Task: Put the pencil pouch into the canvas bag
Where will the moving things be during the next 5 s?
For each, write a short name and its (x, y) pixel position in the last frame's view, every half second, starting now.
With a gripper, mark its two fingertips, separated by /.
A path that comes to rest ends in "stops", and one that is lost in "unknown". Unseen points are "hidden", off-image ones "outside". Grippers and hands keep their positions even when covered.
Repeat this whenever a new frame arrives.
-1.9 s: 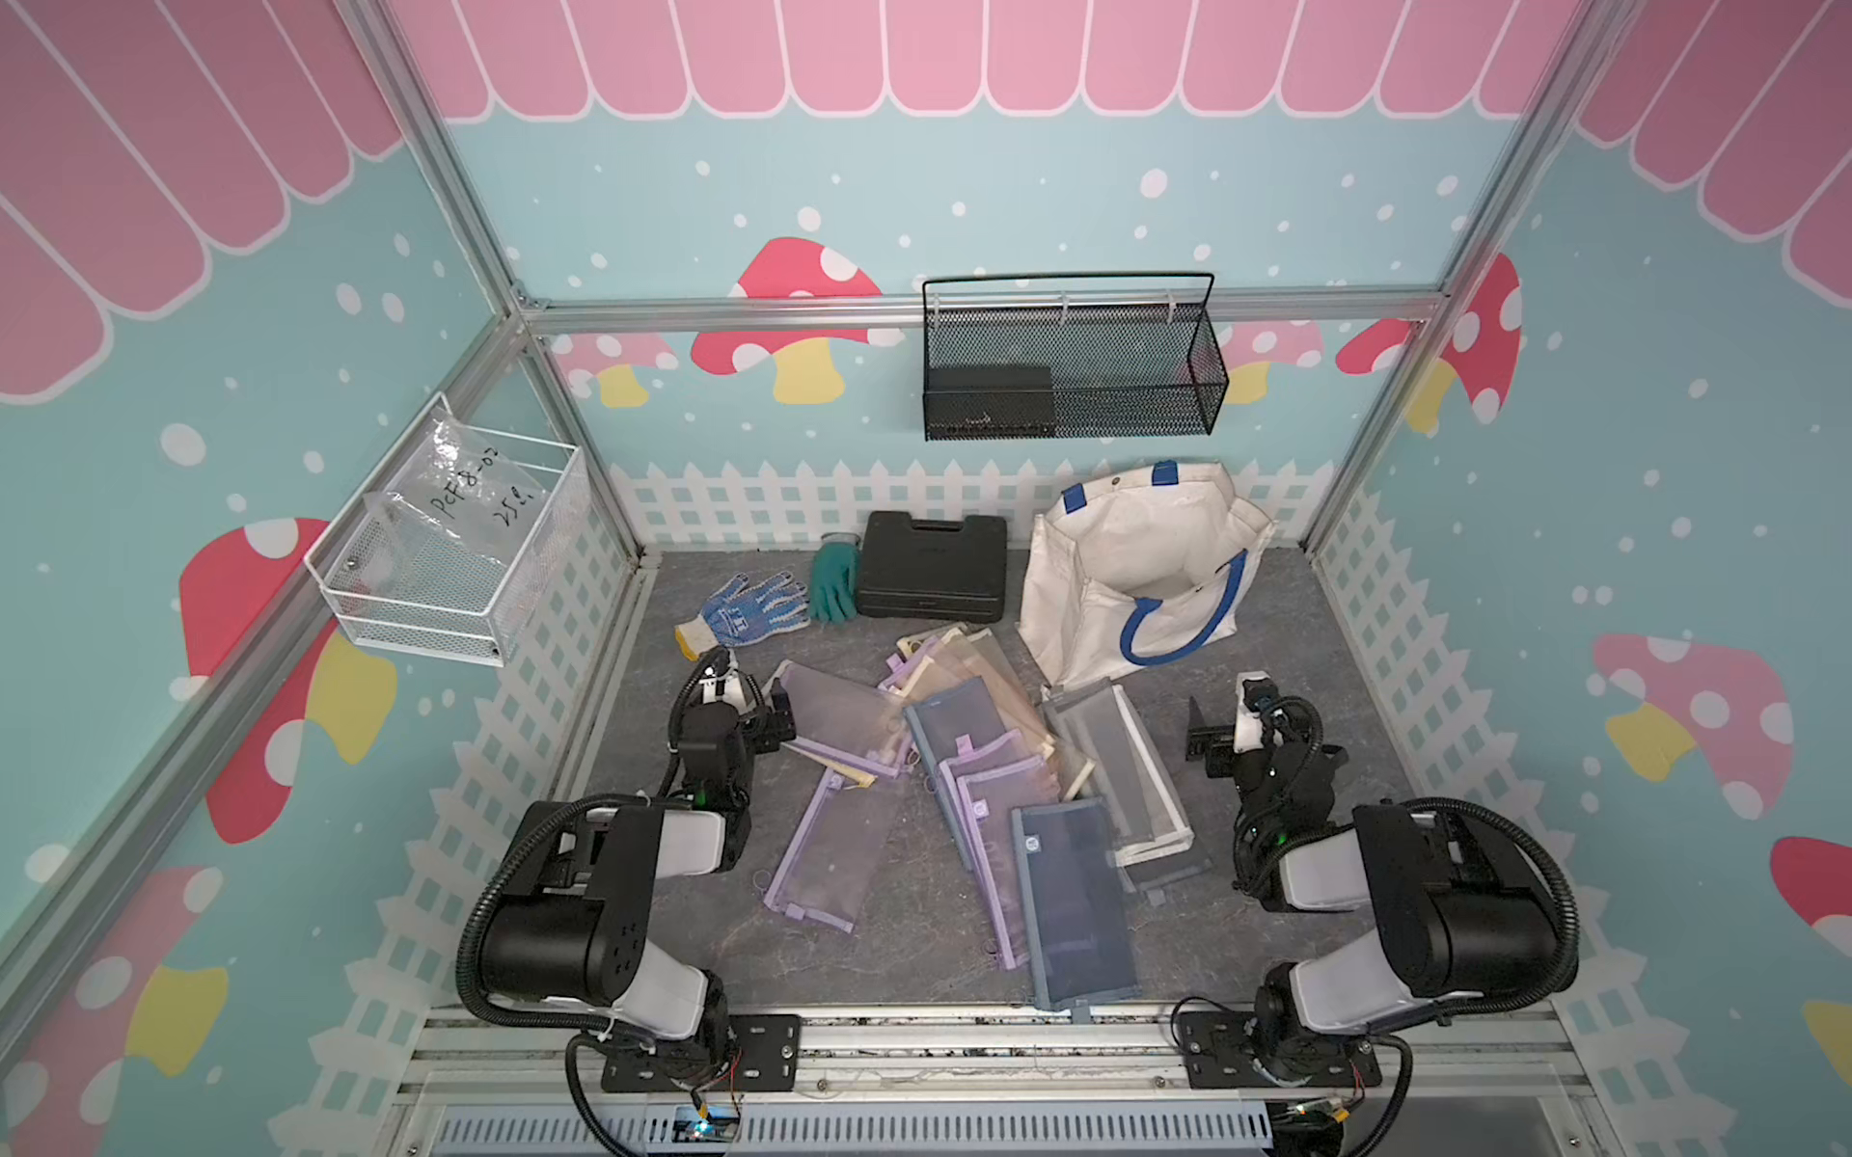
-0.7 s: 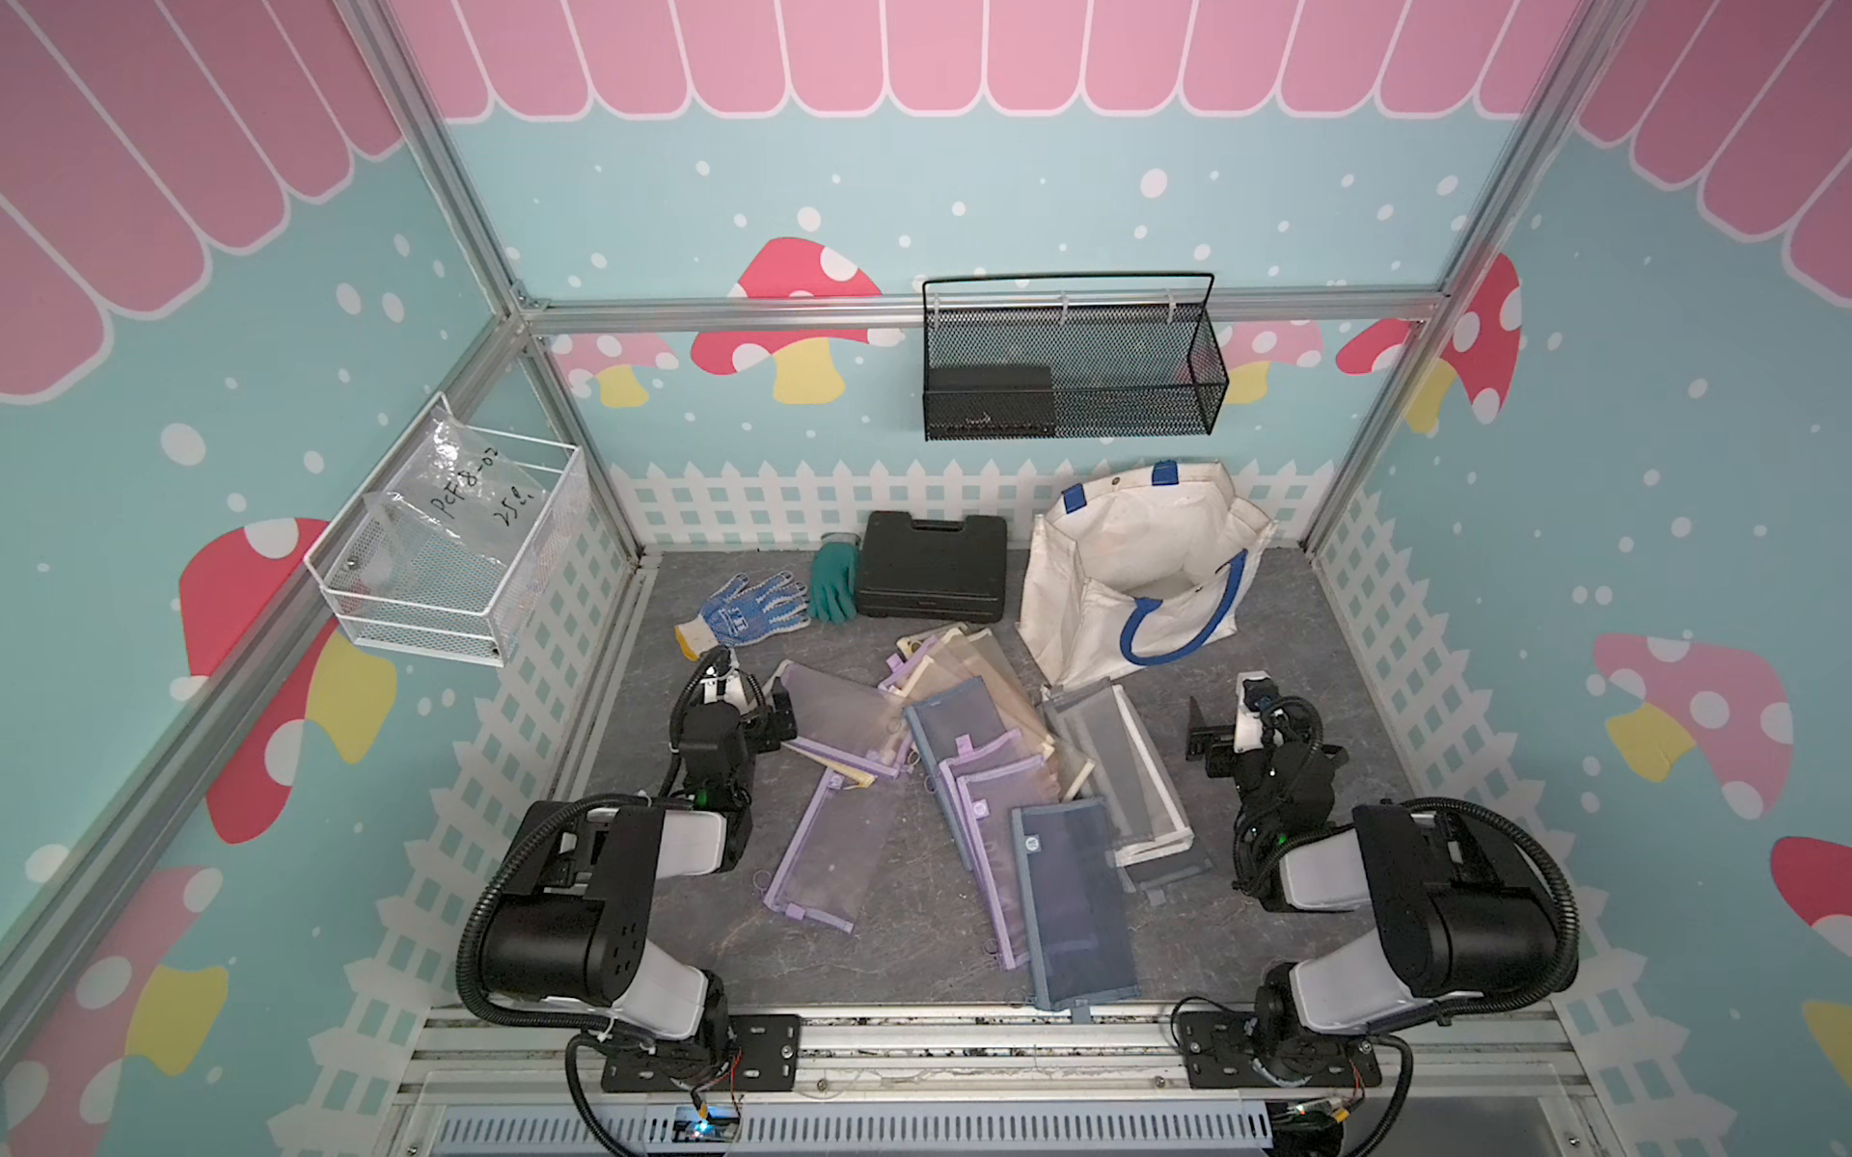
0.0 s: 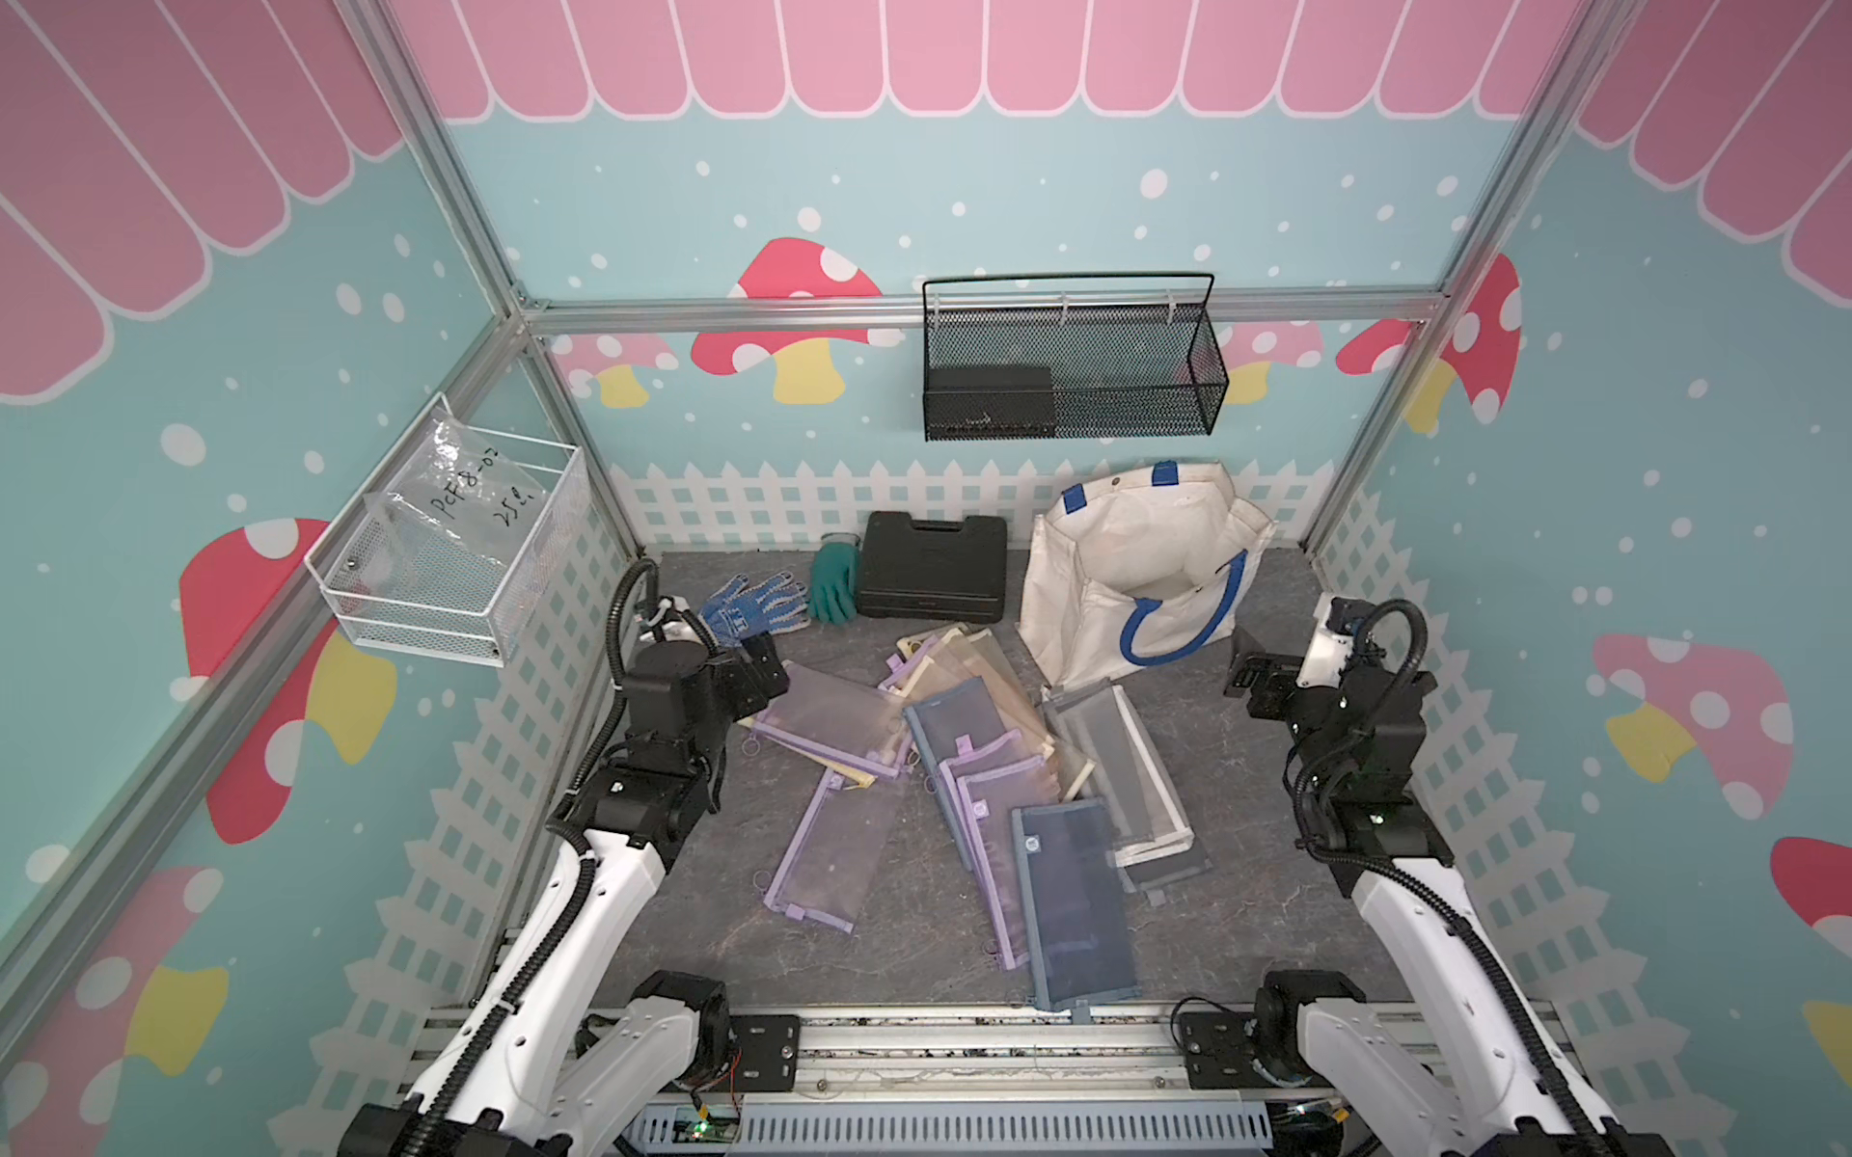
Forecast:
gray-blue mesh pouch: (1074, 902) (1074, 902) (1074, 902) (1079, 902) (1059, 816) (1039, 729) (1057, 700) (1089, 659) (1140, 598) (1192, 538) (1174, 558)
robot's left gripper: (704, 670)/(774, 640) (949, 807)/(1001, 805) (1002, 851)/(1042, 843) (1035, 844)/(1051, 840) (1041, 806)/(1042, 806) (996, 669)/(996, 669) (1020, 657)/(1020, 657) (961, 640)/(990, 625) (903, 653)/(946, 645) (881, 665)/(927, 661) (865, 674)/(913, 671)
robot's right gripper: (1233, 630)/(1314, 640) (1133, 763)/(1186, 773) (1115, 840)/(1154, 852) (1108, 856)/(1140, 872) (1112, 809)/(1140, 815) (1107, 736)/(1116, 720) (1067, 689)/(1070, 683) (1081, 602)/(1081, 602) (1162, 531)/(1162, 532) (1203, 519)/(1203, 520) (1204, 517)/(1204, 519)

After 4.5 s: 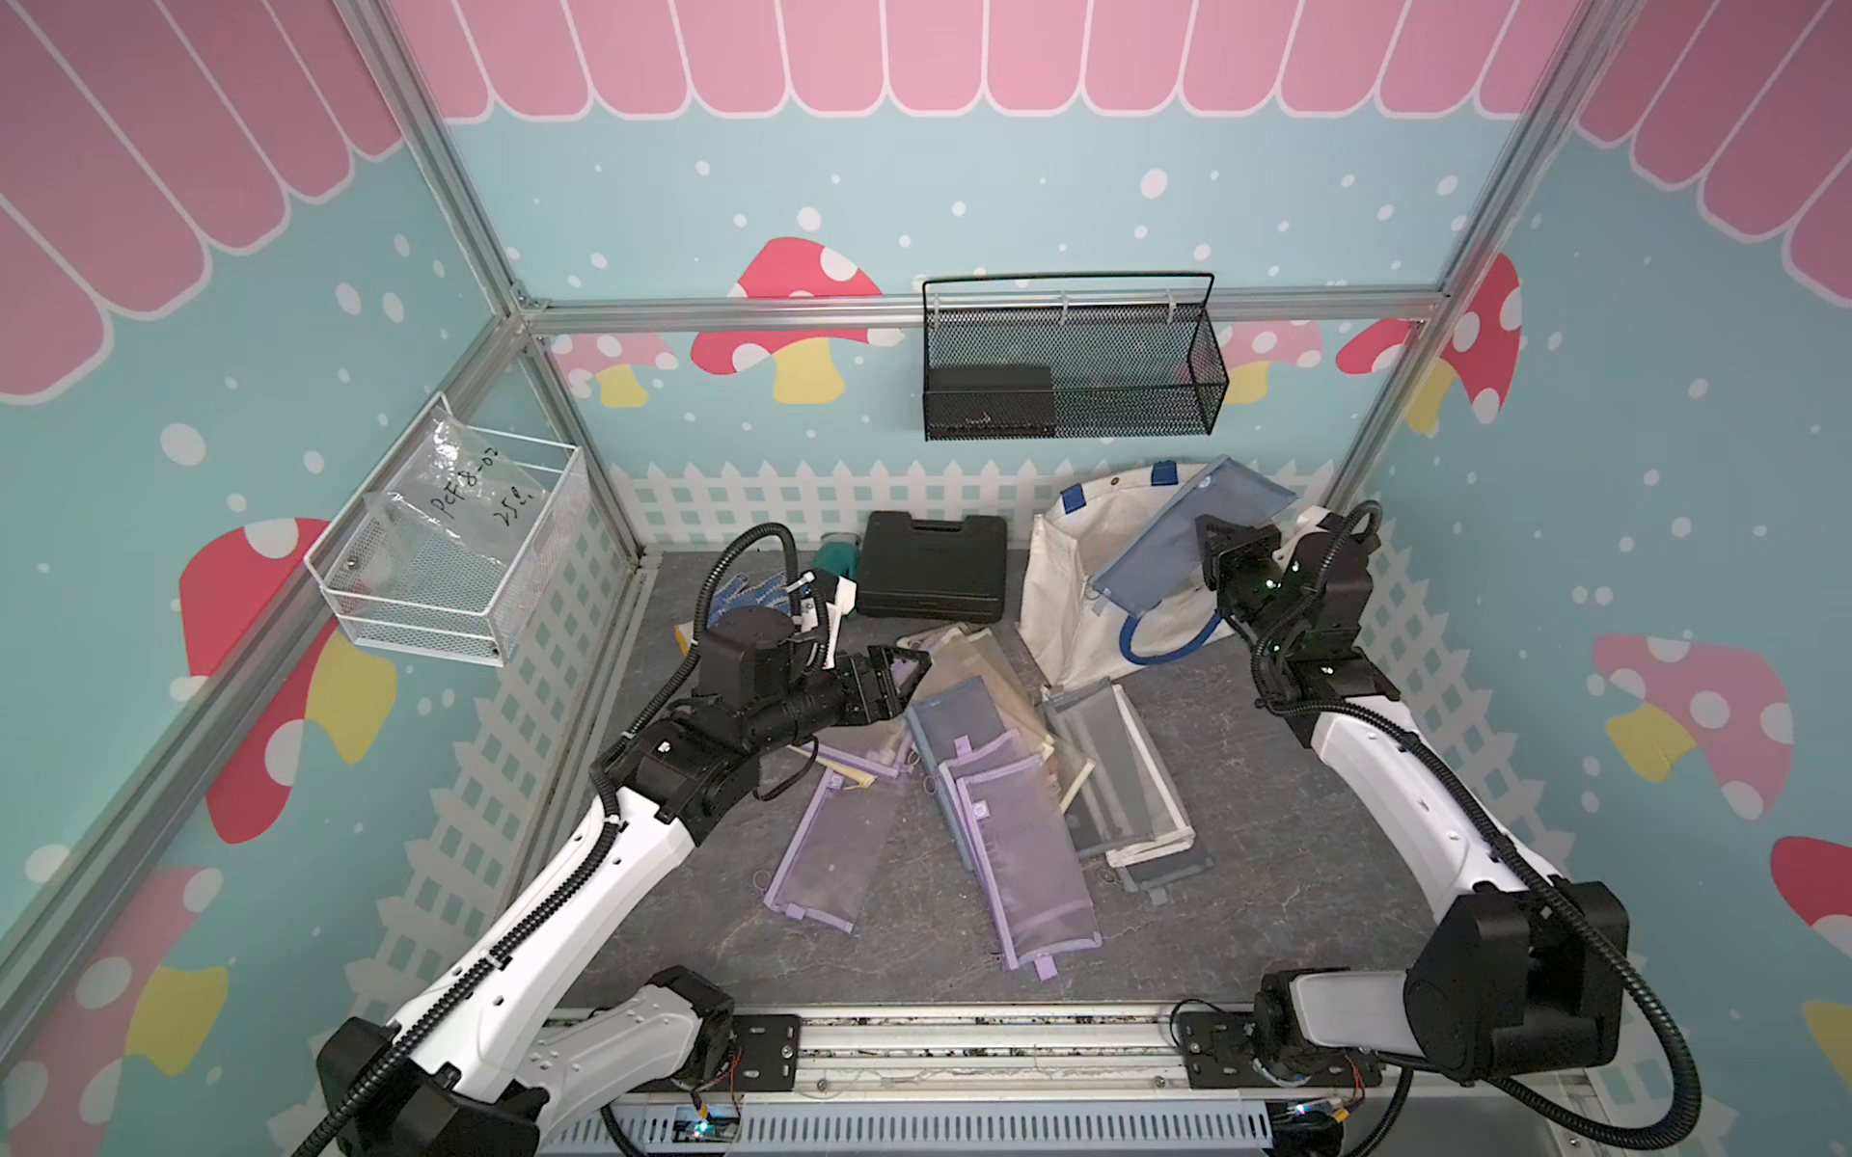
gray-blue mesh pouch: (1192, 538) (1174, 558) (1156, 579) stops
purple mesh pouch: (836, 850) (836, 850) (836, 850) (836, 850) (836, 850) (845, 854) (860, 859) (883, 853) (883, 810) (939, 732) (983, 684)
robot's left gripper: (881, 665)/(927, 661) (865, 673)/(913, 671) (833, 699)/(889, 692) (831, 742)/(886, 731) (802, 826)/(849, 797) (758, 879)/(807, 847) (811, 893)/(835, 883) (846, 887)/(846, 887) (861, 826)/(861, 826) (900, 764)/(900, 764) (938, 743)/(938, 743)
robot's right gripper: (1202, 519)/(1202, 520) (1204, 517)/(1204, 519) (1192, 505)/(1197, 532) (1184, 491)/(1211, 529) (1022, 642)/(1075, 636) (957, 752)/(999, 729) (983, 786)/(1017, 752) (992, 801)/(1025, 769) (997, 758)/(1029, 741) (999, 742)/(1015, 738) (991, 707)/(992, 714)

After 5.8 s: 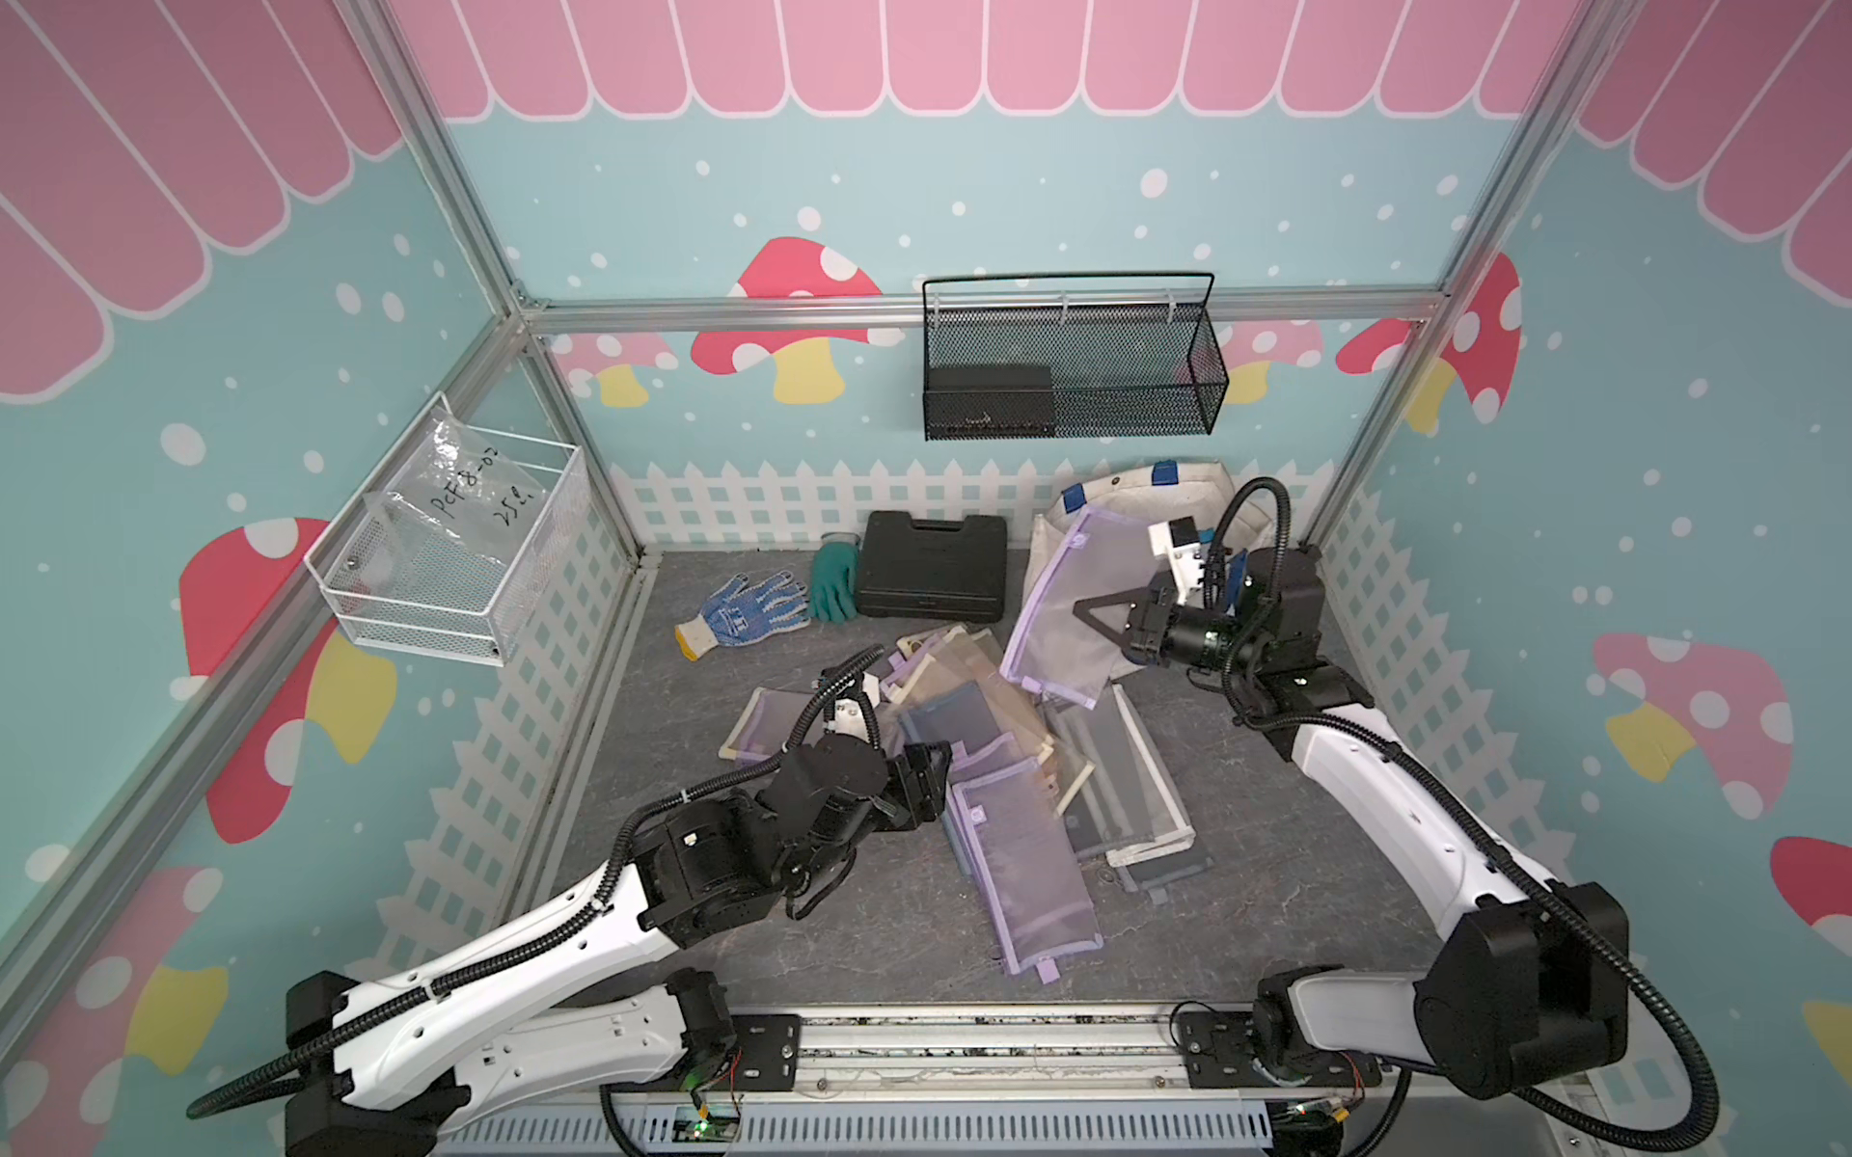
purple mesh pouch: (1079, 605) (1110, 572) (1140, 539) (1144, 539) (1135, 557) stops
purple mesh pouch: (1030, 859) (1030, 859) (1030, 859) (1030, 859) (1030, 859) (1030, 859) (1030, 859) (1050, 842) (1053, 856) (1050, 798) (1030, 755)
robot's left gripper: (887, 754)/(947, 749) (885, 752)/(945, 747) (874, 742)/(933, 737) (862, 749)/(920, 744) (869, 757)/(928, 752) (913, 816)/(964, 804) (952, 850)/(989, 836) (999, 838)/(1015, 831) (1014, 822)/(1015, 822) (1013, 757)/(1014, 756) (985, 716)/(986, 716)
robot's right gripper: (1077, 606)/(1077, 606) (1140, 522)/(1141, 523) (1166, 505)/(1166, 506) (1151, 516)/(1153, 519) (1139, 508)/(1164, 542) (1112, 568)/(1155, 575) (1056, 794)/(1087, 791) (1042, 800)/(1063, 796) (1051, 794)/(1059, 792) (1040, 735)/(1052, 727) (1033, 700)/(1033, 699)

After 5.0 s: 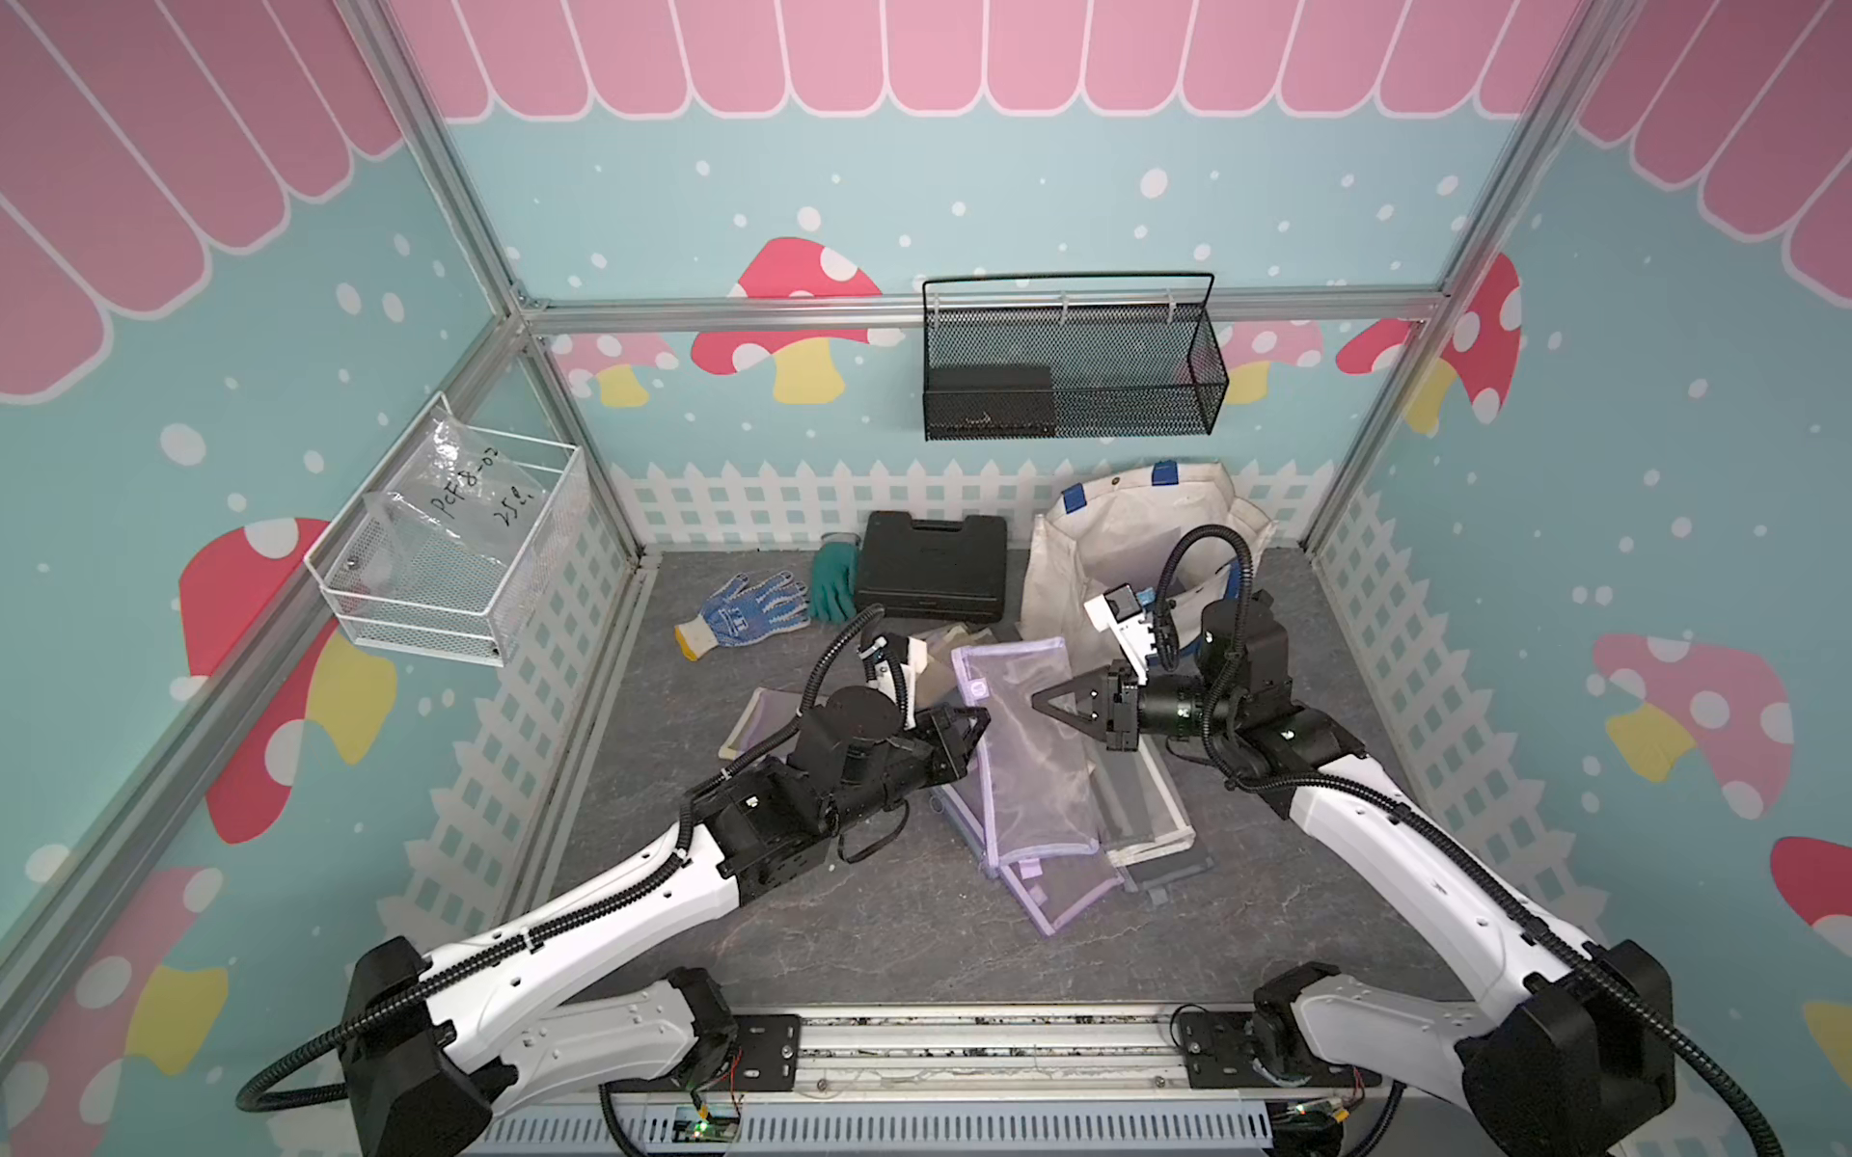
purple mesh pouch: (1030, 755) (1123, 587) (1178, 506) (1175, 513) (1172, 519) (1161, 537) (1148, 557) (1138, 573) stops
robot's left gripper: (985, 716)/(986, 716) (946, 708)/(999, 698) (950, 706)/(1010, 706) (946, 704)/(1005, 707) (926, 696)/(984, 697) (910, 697)/(967, 697) (886, 696)/(941, 692) (883, 694)/(937, 689) (892, 717)/(945, 707) (942, 835)/(990, 820) (958, 828)/(997, 809)
robot's right gripper: (1033, 700)/(1033, 699) (1128, 550)/(1128, 550) (1207, 472)/(1207, 472) (1231, 463)/(1231, 464) (1188, 485)/(1188, 486) (1181, 482)/(1181, 483) (1163, 475)/(1163, 476) (1165, 493)/(1181, 544) (1174, 475)/(1217, 512) (1068, 712)/(1112, 706) (1055, 805)/(1087, 801)

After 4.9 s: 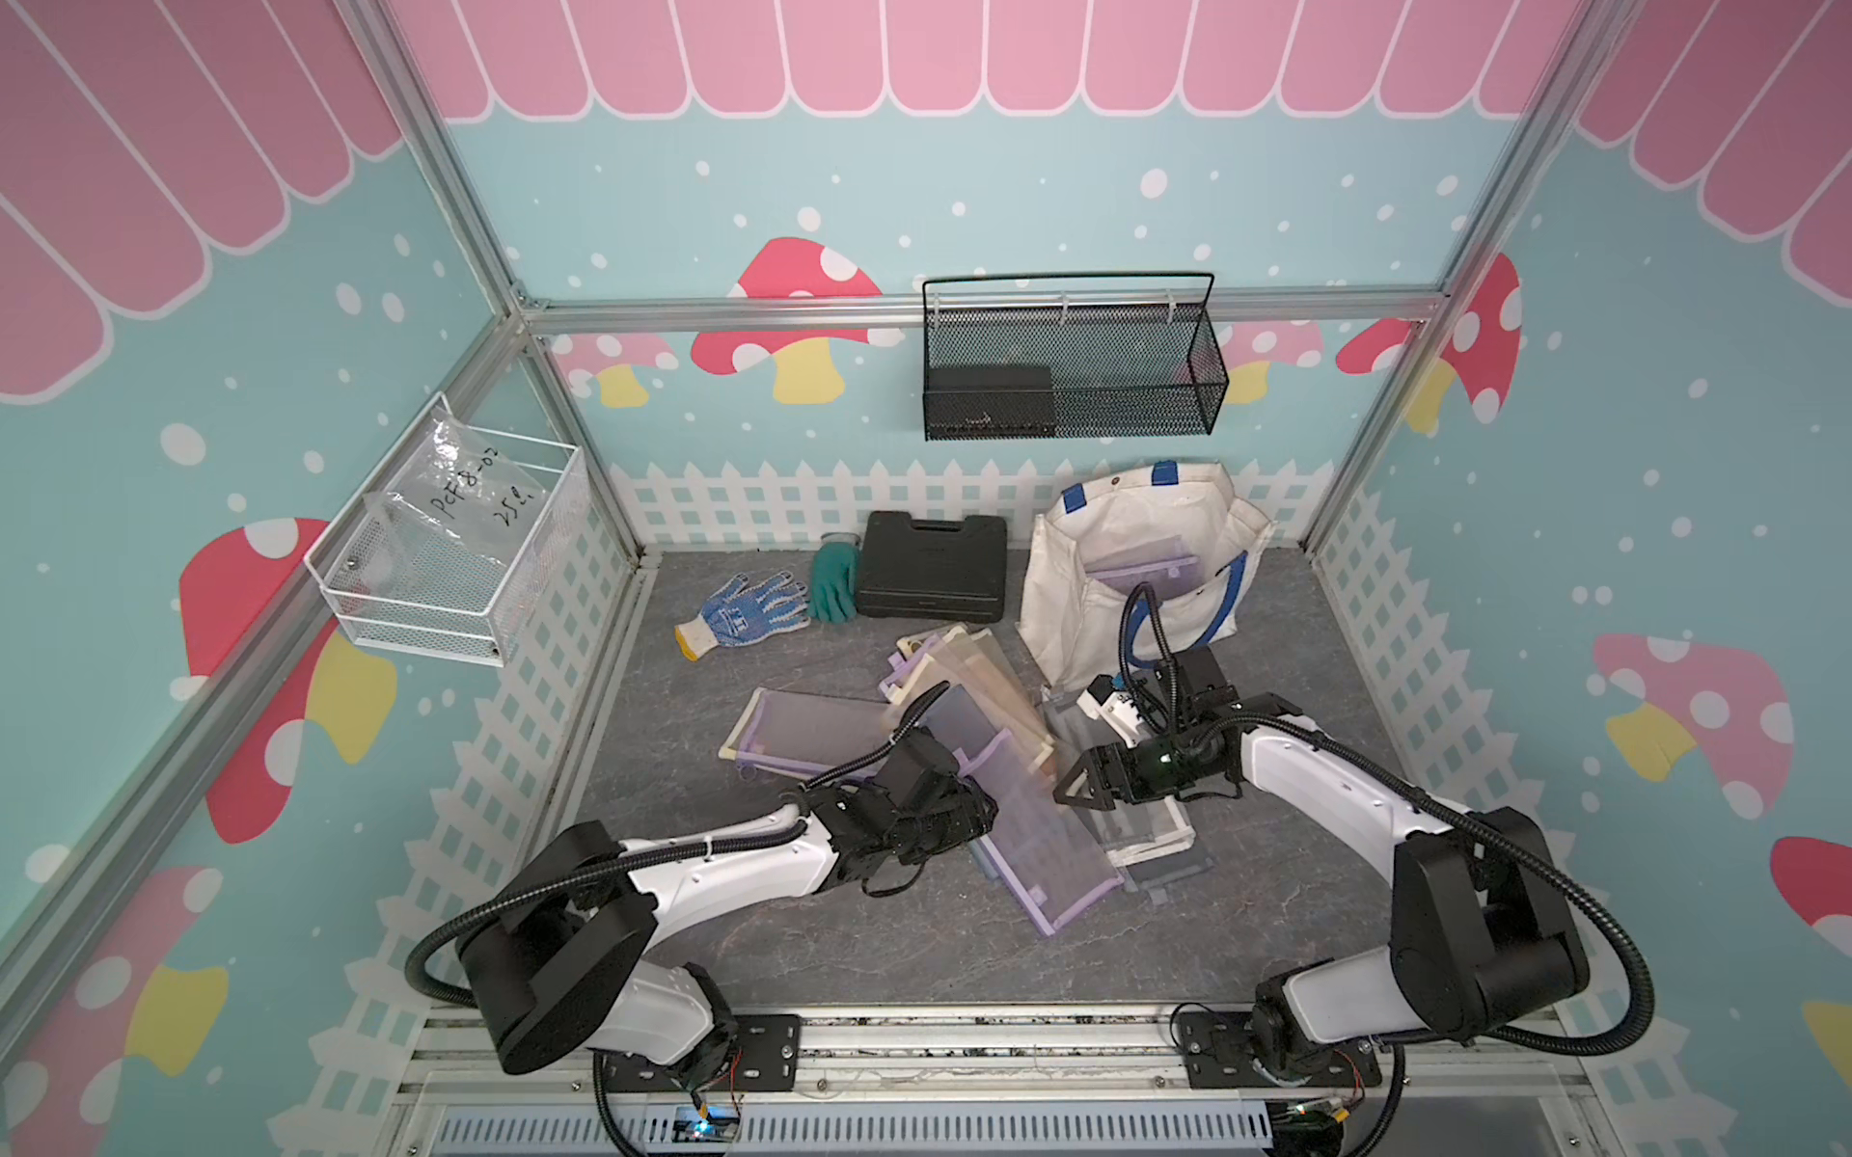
purple mesh pouch: (1033, 833) (1045, 823) (1047, 823) (1047, 818) (1046, 803) (1045, 787) (1054, 721) (1077, 578) (1146, 521) (1143, 550) (1146, 561)
robot's left gripper: (955, 827)/(995, 808) (975, 818)/(1010, 798) (978, 814)/(1012, 794) (969, 793)/(1003, 773) (964, 796)/(998, 778) (955, 796)/(989, 777) (923, 763)/(957, 743) (916, 757)/(952, 739) (910, 746)/(950, 730) stops
robot's right gripper: (1056, 797)/(1089, 793) (1058, 829)/(1089, 825) (1072, 831)/(1080, 830) (1074, 827)/(1084, 826) (1066, 848)/(1085, 848) (1071, 853)/(1072, 853) (1068, 767)/(1069, 766) (1072, 571)/(1073, 571) (1171, 486)/(1172, 487) (1158, 519)/(1158, 520) (1136, 496)/(1158, 510)

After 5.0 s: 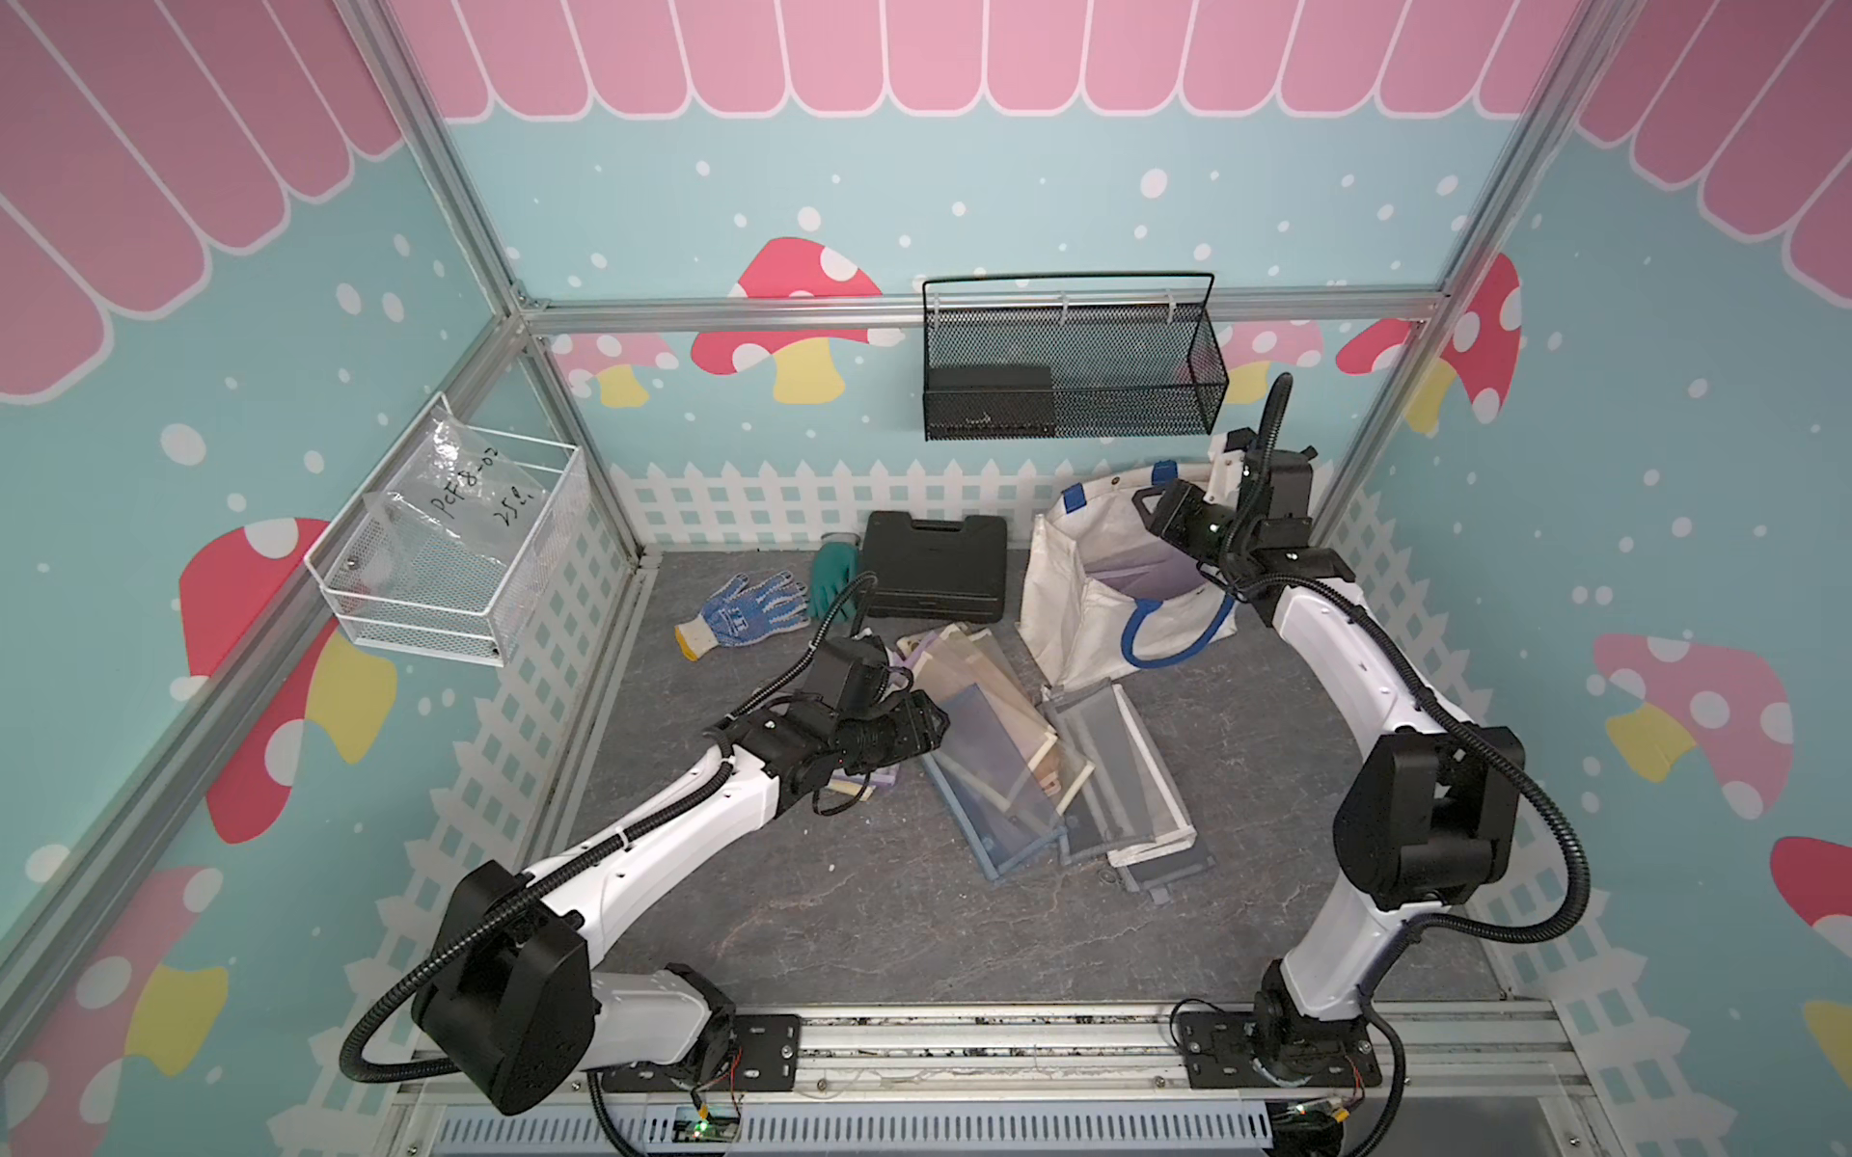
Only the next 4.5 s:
blue mesh pouch: (987, 778) (987, 778) (987, 778) (987, 778) (987, 778) (988, 779) (990, 781) (1034, 708) (1068, 535) (1128, 530)
robot's left gripper: (905, 736)/(947, 721) (894, 738)/(936, 722) (892, 774)/(941, 759) (897, 826)/(957, 811) (905, 844)/(950, 826) (919, 842)/(963, 822) (919, 819)/(962, 799) (919, 734)/(967, 722) (929, 646)/(980, 642) (926, 653)/(978, 648)
robot's right gripper: (1136, 496)/(1158, 510) (1103, 506)/(1154, 524) (1095, 528)/(1154, 529) (1036, 692)/(1091, 682) (1008, 771)/(1055, 765) (1010, 811)/(1040, 804) (1020, 804)/(1021, 804) (1030, 720)/(1031, 719) (1069, 531)/(1070, 531) (1154, 490)/(1155, 491)

